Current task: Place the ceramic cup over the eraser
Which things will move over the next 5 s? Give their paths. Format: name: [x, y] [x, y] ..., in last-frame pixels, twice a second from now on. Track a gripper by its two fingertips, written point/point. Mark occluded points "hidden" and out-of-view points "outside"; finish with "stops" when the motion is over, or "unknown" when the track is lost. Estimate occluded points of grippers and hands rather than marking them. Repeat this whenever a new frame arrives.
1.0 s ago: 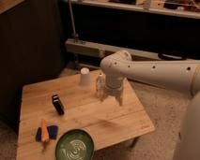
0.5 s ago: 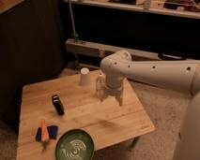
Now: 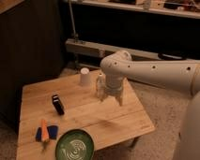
robot's right gripper: [102, 100]/[120, 103] [102, 100]/[120, 103] [102, 100]/[120, 103] [105, 95]/[124, 98] [112, 77]/[130, 82] [107, 64]/[123, 68] [93, 63]/[109, 65] [86, 63]/[101, 63] [81, 65]/[96, 64] [81, 69]/[95, 67] [78, 73]/[91, 69]

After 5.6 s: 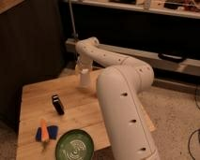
white cup: [85, 78] [85, 78] [86, 78] [86, 80] [85, 82] [79, 87] [69, 93] [64, 93] [59, 94] [58, 95] [58, 96]
robot's right gripper: [75, 75]/[88, 71] [76, 74]/[89, 70] [78, 75]/[91, 71] [82, 77]/[87, 76] [85, 76]/[87, 75] [80, 80]/[81, 79] [67, 86]/[68, 85] [61, 84]/[62, 83] [56, 86]/[57, 85] [52, 90]/[58, 84] [46, 96]/[62, 81]

